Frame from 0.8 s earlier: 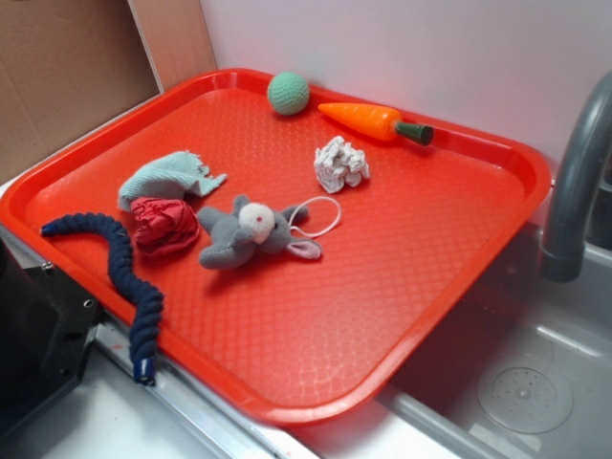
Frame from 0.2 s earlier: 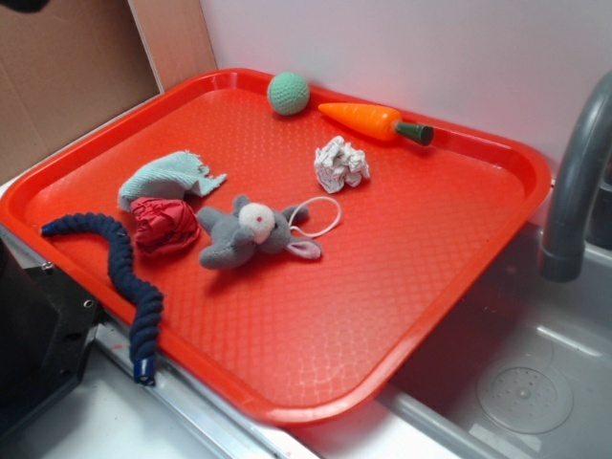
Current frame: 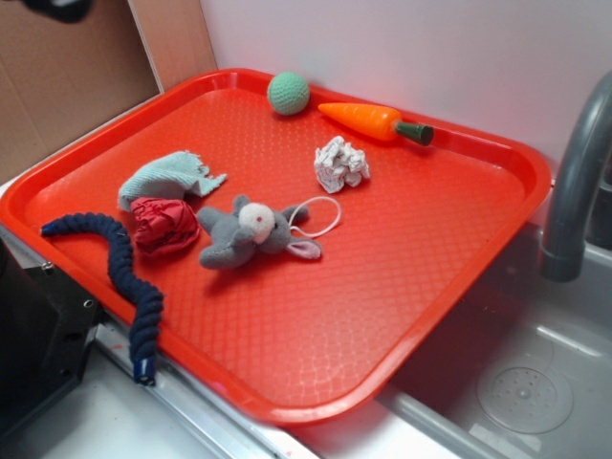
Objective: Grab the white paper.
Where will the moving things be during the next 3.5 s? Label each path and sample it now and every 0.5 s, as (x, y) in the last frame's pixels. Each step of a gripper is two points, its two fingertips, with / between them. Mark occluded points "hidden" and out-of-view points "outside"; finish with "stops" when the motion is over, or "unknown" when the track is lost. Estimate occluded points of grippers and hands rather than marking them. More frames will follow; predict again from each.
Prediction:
crumpled white paper: (341, 164) (341, 164) (341, 164) (341, 164) (346, 164) (337, 155) (291, 122) (231, 97)
robot's right gripper: outside/(78, 14) (131, 44)/(194, 52) (221, 98)/(287, 107) (292, 139)/(354, 159) (331, 163)/(383, 183) (332, 166)/(363, 178) (289, 131)/(319, 143) (229, 103)/(256, 114)

